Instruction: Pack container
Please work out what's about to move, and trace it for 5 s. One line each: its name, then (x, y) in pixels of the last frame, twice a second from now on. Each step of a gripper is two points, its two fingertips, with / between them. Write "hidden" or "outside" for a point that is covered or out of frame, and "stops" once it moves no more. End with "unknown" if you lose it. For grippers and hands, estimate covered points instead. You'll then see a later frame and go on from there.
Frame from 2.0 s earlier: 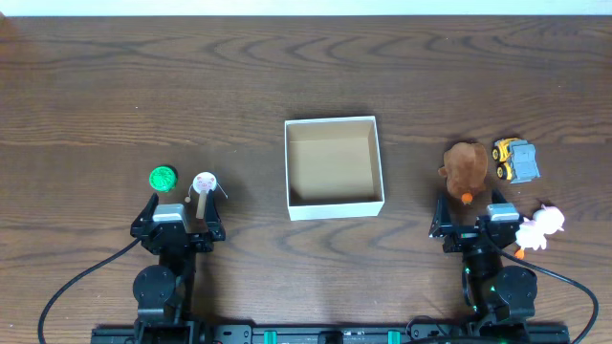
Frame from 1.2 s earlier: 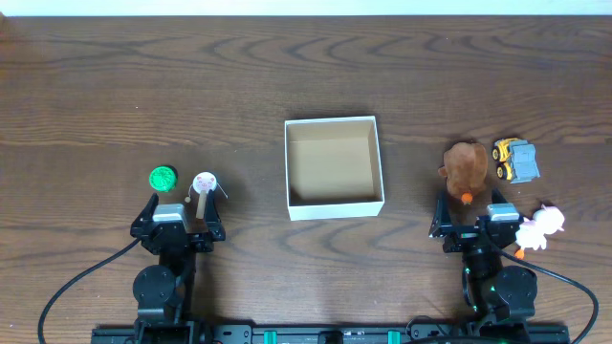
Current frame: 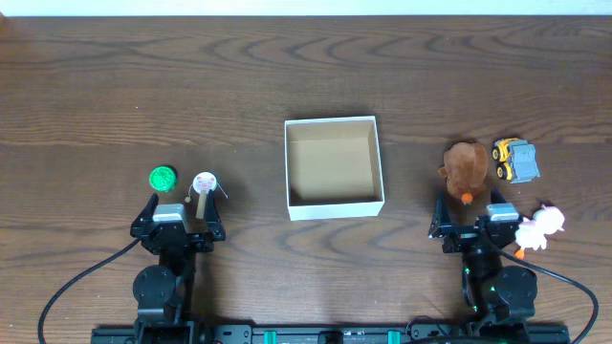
yellow and blue toy truck: (515, 160) (515, 160) (515, 160) (515, 160) (515, 160) (515, 160) (515, 160) (515, 160) (515, 160) (514, 160) (482, 118)
robot's left gripper: (157, 196)/(209, 193) (157, 196)/(208, 192) (159, 212)/(208, 204) (156, 210)/(205, 196) (163, 210)/(212, 197) stops
robot's right gripper: (439, 192)/(490, 190) (439, 191)/(487, 191) (457, 166)/(512, 171) (487, 132)/(538, 148) (519, 132)/(570, 134) (504, 149)/(549, 146) (504, 152)/(543, 150) (503, 152)/(542, 150) (503, 155)/(533, 154) (507, 154)/(529, 154) (502, 143)/(523, 145)

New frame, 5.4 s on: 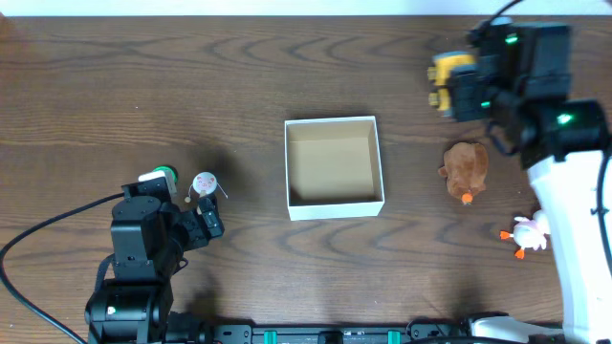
yellow and blue toy truck: (455, 85) (368, 136) (352, 168) (338, 174) stops
brown plush capybara: (464, 171) hidden (464, 171) (464, 171) (464, 171) (464, 171) (460, 170) (464, 171) (466, 173) (452, 155) (435, 133)
robot's right gripper: (445, 84)/(470, 81) (352, 131)/(375, 129) (340, 157)/(361, 156) (335, 155)/(363, 152) (388, 89)/(436, 91) (501, 119)/(552, 139) (457, 150)/(502, 162) (440, 161)/(483, 170) (448, 166)/(476, 171) (449, 165)/(475, 170) (409, 125)/(436, 125)

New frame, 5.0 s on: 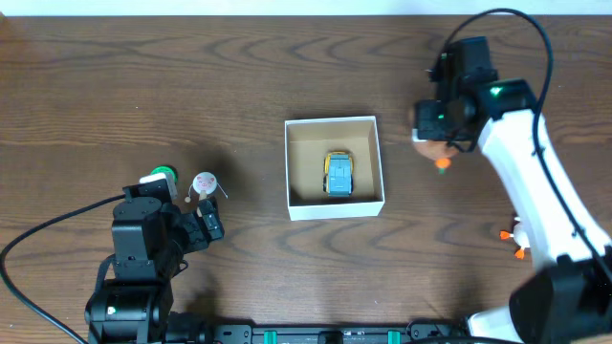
brown plush capybara: (435, 133) (356, 137) (340, 156) (331, 168) (326, 176) (321, 173) (314, 167) stops
robot's right gripper: (409, 125)/(436, 125) (330, 138)/(355, 131) (319, 145)/(345, 144) (307, 163)/(331, 163) (300, 166)/(335, 165) (293, 161)/(332, 158) (290, 160)/(332, 156) (309, 146)/(355, 143) (517, 123)/(555, 165) (530, 183)/(559, 226) (515, 209)/(541, 247)

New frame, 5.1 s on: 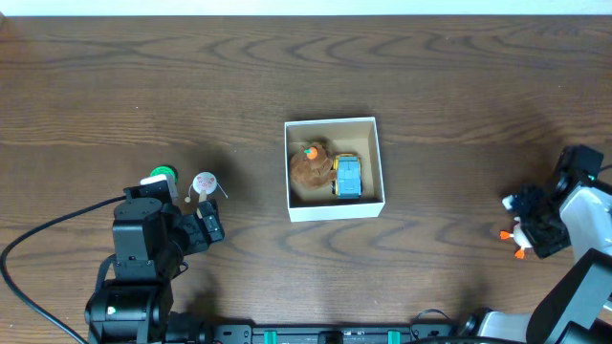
white and pink toy duck: (535, 228) (533, 226) (525, 219) (448, 140) (360, 128) (345, 139) (346, 144) (346, 145) (346, 146) (346, 146) hidden
robot's right gripper: (514, 215)/(536, 247) (523, 230)/(526, 235) (516, 227)/(516, 227) (457, 144)/(457, 144) (352, 141)/(352, 141) (335, 144)/(359, 136) (340, 143)/(349, 140) (346, 126)/(346, 126) (344, 143)/(344, 143) (346, 121)/(346, 121) (332, 158)/(332, 158)

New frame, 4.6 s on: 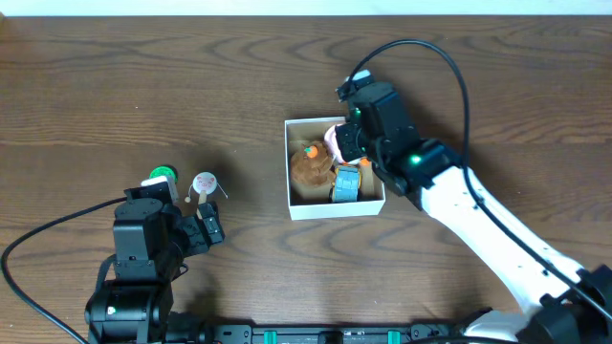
robot's right gripper: (347, 119)/(347, 119) (328, 165)/(328, 165) (316, 171)/(316, 171) (331, 147)/(331, 147) (327, 147)/(327, 147) (308, 145)/(308, 145) (308, 145)/(308, 145) (331, 141)/(331, 141) (343, 153)/(343, 153) (340, 154)/(340, 154) (330, 135)/(345, 129)

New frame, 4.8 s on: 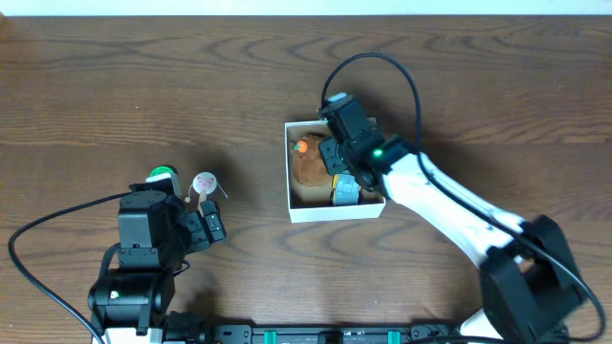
robot's right gripper: (329, 143)/(343, 138) (317, 157)/(333, 149) (306, 171)/(323, 162) (310, 158)/(310, 158) (312, 159)/(312, 159) (348, 153)/(348, 153) (335, 140)/(342, 141) (321, 129)/(321, 129) (304, 140)/(304, 140) (299, 142)/(299, 142) (325, 134)/(325, 134)

